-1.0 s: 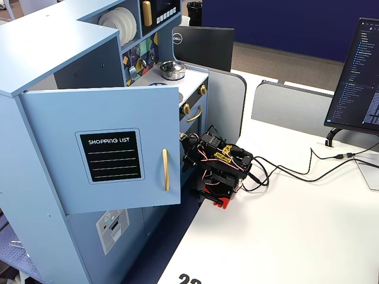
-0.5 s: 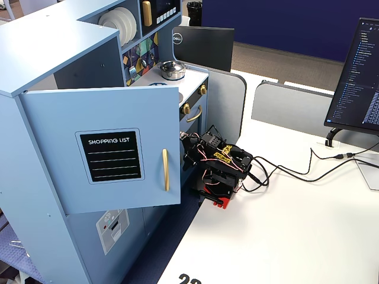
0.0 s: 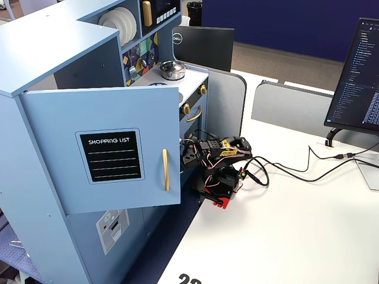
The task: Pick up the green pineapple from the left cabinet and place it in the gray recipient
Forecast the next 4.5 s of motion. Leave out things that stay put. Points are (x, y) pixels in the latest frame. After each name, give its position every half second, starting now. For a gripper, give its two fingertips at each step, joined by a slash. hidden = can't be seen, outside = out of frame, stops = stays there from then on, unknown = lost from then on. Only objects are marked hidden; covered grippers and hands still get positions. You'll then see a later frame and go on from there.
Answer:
black robot gripper: (153, 170)/(154, 176) (139, 162)/(141, 173) (126, 154)/(128, 169) (122, 153)/(124, 168) (134, 157)/(136, 168) (138, 140)/(139, 149) (137, 110)/(135, 118) (138, 85)/(135, 94) (150, 92)/(150, 107) (179, 134)/(178, 140)

